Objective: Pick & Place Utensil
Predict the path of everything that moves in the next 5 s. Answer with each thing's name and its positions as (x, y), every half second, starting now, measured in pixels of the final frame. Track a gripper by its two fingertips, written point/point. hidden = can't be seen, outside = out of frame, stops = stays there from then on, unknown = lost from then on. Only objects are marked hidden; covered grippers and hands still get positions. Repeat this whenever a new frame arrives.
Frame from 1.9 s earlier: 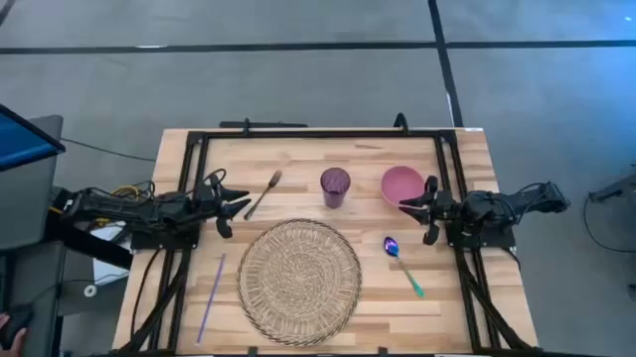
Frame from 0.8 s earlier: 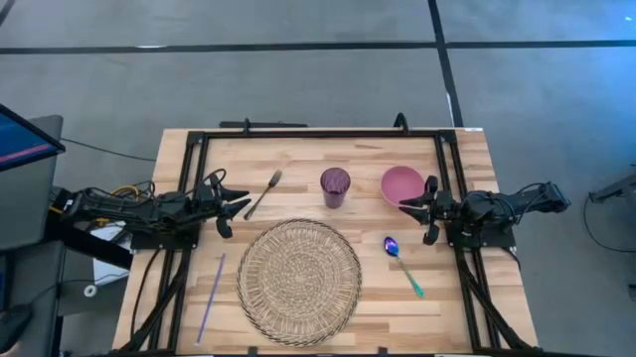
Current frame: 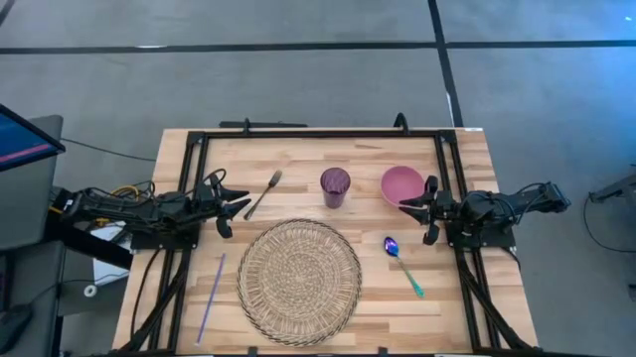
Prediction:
robot's left gripper: (249, 193)/(251, 200) (249, 193)/(251, 200) (249, 193)/(251, 200) (249, 192)/(251, 199) (249, 192)/(250, 198) (249, 195)/(250, 201) (248, 200)/(247, 207) (267, 195)/(268, 204) (273, 185)/(275, 192) stops
robot's right gripper: (399, 206)/(399, 202) (399, 206)/(399, 202) (399, 206)/(399, 202) (399, 206)/(399, 202) (399, 206)/(399, 202) (399, 206)/(399, 202) (403, 200)/(403, 196) (409, 192)/(410, 184) (387, 195)/(390, 185) (380, 199)/(385, 192) (380, 198)/(388, 191)

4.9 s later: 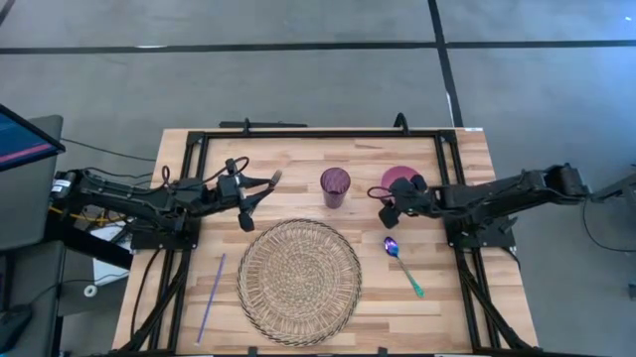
pink bowl: (402, 186) (398, 189) (394, 192) (373, 219) (341, 257) (322, 278) (309, 286) (305, 284) (306, 287) (307, 292) (309, 295)
robot's left gripper: (272, 180)/(274, 188) (272, 180)/(274, 188) (272, 180)/(274, 188) (272, 181)/(274, 188) (272, 181)/(274, 188) (272, 181)/(274, 188) (271, 178)/(274, 186) (270, 172)/(273, 179) (269, 166)/(272, 173) stops
robot's right gripper: (380, 199)/(387, 191) (385, 195)/(385, 194) (376, 205)/(376, 205) (366, 235)/(366, 235) (346, 280)/(346, 280) (332, 309)/(332, 309) (323, 308)/(323, 308) (323, 307)/(320, 305) (322, 306)/(318, 302) (322, 309)/(315, 300) (321, 304)/(316, 295)

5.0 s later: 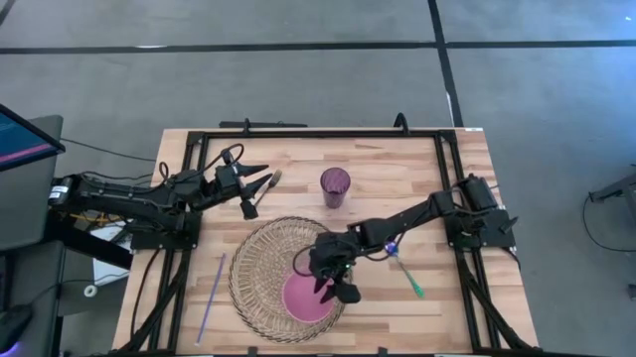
robot's left gripper: (269, 166)/(272, 173) (269, 166)/(272, 173) (269, 166)/(272, 173) (269, 166)/(272, 174) (301, 196)/(301, 204) (326, 203)/(326, 210) (300, 179)/(303, 186) (276, 173)/(280, 178) (265, 185)/(269, 189) (261, 188)/(265, 192) (261, 190)/(265, 194)
robot's right gripper: (321, 304)/(316, 295) (325, 283)/(323, 278) (343, 258)/(342, 252) (360, 238)/(359, 232) (368, 210)/(368, 204) (365, 211)/(365, 206) (362, 212)/(364, 208) (362, 210)/(363, 205) (362, 200)/(364, 196) (364, 190)/(366, 185) (365, 182)/(368, 179)

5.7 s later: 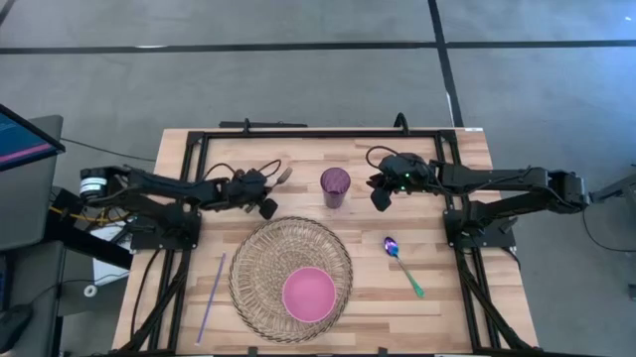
dark metal fork: (269, 190) (279, 225) (295, 261) (293, 289) (293, 288) (293, 287) (296, 291) stops
robot's left gripper: (271, 189)/(272, 189) (287, 218)/(287, 219) (301, 265)/(301, 265) (295, 290)/(295, 291) (295, 287)/(295, 288) (296, 286)/(296, 287) (298, 285)/(299, 288) (308, 284)/(309, 287) (313, 274)/(313, 277) (313, 269)/(314, 273) (321, 255)/(322, 259)
robot's right gripper: (365, 182)/(368, 178) (365, 183)/(367, 179) (362, 185)/(365, 181) (358, 205)/(360, 200) (349, 220)/(349, 215) (344, 274)/(341, 268) (328, 283)/(327, 278) (329, 284)/(327, 279) (343, 287)/(341, 282) (381, 296)/(381, 295) (408, 275)/(410, 273)

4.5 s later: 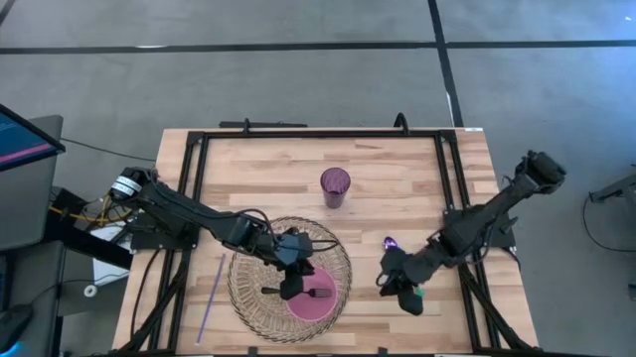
iridescent spoon: (403, 266) (403, 266) (401, 267) (398, 268) (396, 269) (396, 268) (396, 266) (395, 267) (388, 272) (370, 281) (353, 291)
robot's left gripper: (313, 269)/(314, 273) (321, 255)/(322, 259) (323, 248)/(324, 252) (322, 254)/(322, 258) (322, 255)/(322, 258) (321, 259)/(321, 263) stops
robot's right gripper: (381, 296)/(381, 295) (408, 275)/(410, 273) (403, 268)/(406, 265) (396, 272)/(398, 269) (392, 273)/(395, 270) (391, 276)/(394, 273) (391, 275)/(394, 271) (390, 273)/(393, 270) (390, 271)/(391, 270) (371, 287)/(372, 287) (356, 296)/(356, 296)

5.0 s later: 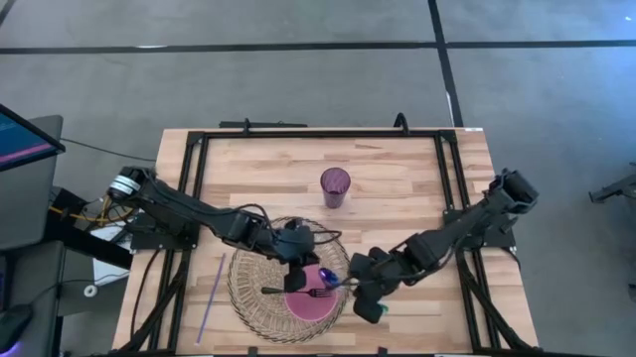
iridescent spoon: (353, 291) (346, 291) (340, 292) (334, 293) (332, 292) stops
robot's left gripper: (319, 260)/(319, 262) (301, 263)/(301, 264) (300, 265)/(300, 265) (295, 275)/(295, 275) (297, 276)/(297, 276) (298, 276)/(298, 276) (297, 276)/(297, 276) (298, 276)/(298, 276) (305, 260)/(305, 260) (306, 249)/(306, 249) (302, 215)/(302, 215)
robot's right gripper: (356, 296)/(356, 296) (340, 303)/(340, 302) (335, 298)/(335, 298) (334, 295)/(335, 295) (332, 296)/(332, 295) (330, 295)/(331, 294) (327, 293)/(329, 291) (318, 293)/(319, 292) (314, 281)/(314, 280) (339, 220)/(339, 218) (338, 196)/(339, 195)

